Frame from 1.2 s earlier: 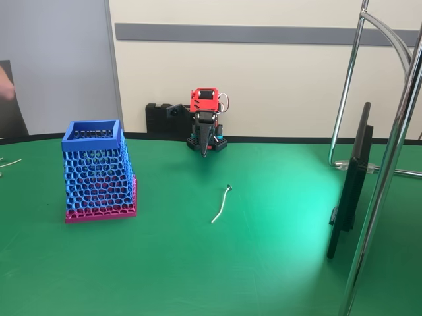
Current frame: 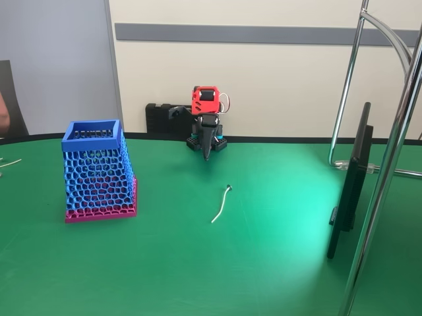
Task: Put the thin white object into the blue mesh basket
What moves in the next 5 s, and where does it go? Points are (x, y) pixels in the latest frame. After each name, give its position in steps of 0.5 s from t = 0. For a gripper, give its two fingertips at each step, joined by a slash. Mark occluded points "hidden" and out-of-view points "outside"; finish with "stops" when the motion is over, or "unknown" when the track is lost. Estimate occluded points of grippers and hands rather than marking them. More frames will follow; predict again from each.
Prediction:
white candle wick with metal tab: (222, 204) (222, 204) (222, 204) (222, 204) (222, 204) (222, 204) (222, 204) (222, 204) (221, 202) (218, 186) (202, 130)
gripper: (206, 160)/(206, 160) (202, 157)/(202, 157) (202, 160)/(202, 160) (210, 176)/(216, 178) (217, 180)/(225, 183) (219, 184)/(227, 187) (222, 187)/(230, 190) (224, 189)/(231, 192) (226, 189)/(227, 189) (231, 186)/(232, 186) (234, 138)/(234, 138)

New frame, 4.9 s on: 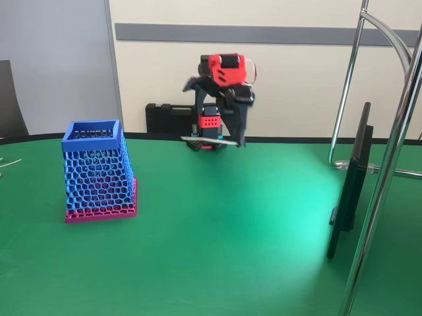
white candle wick with metal tab: (212, 140) (157, 111) (121, 102) (114, 114) (114, 124) (110, 132) (105, 143) (101, 155) stops
gripper: (241, 151)/(241, 150) (180, 105)/(180, 104) (136, 93)/(135, 93) (121, 109)/(120, 108) (118, 117)/(117, 116) (99, 111)/(91, 102) (110, 104)/(104, 97) (148, 114)/(148, 114) (182, 131)/(182, 131) (198, 153)/(198, 153) (201, 157)/(201, 157)

